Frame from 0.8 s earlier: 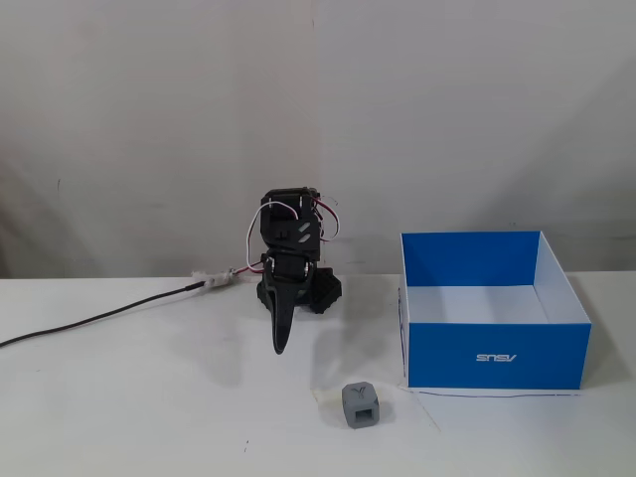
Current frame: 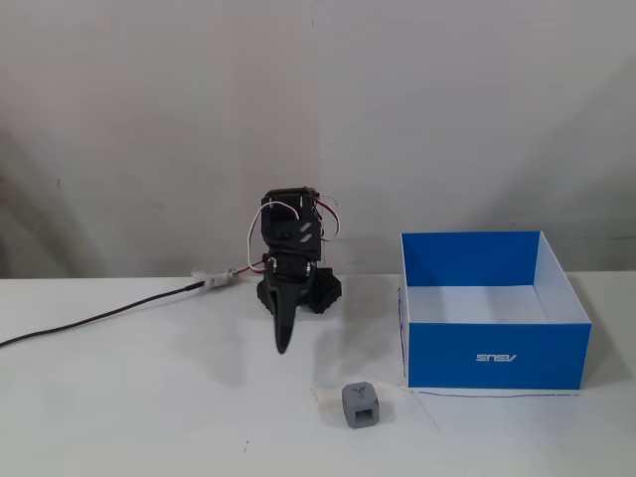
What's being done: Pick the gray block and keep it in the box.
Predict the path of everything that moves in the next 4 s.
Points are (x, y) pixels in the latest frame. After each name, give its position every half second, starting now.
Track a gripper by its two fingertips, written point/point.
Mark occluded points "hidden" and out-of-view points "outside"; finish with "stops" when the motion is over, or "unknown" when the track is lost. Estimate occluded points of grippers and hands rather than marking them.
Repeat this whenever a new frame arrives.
gray block: (361, 404) (361, 404) (361, 404) (361, 399) (384, 274) (513, 306) (525, 310) stops
gripper: (286, 359)/(286, 359) (308, 340)/(308, 340) (341, 363)/(346, 366) (367, 402)/(372, 408) (388, 286)/(394, 285) (441, 249)/(463, 236) (299, 341)/(299, 341) (284, 348)/(284, 348) (290, 359)/(290, 359)

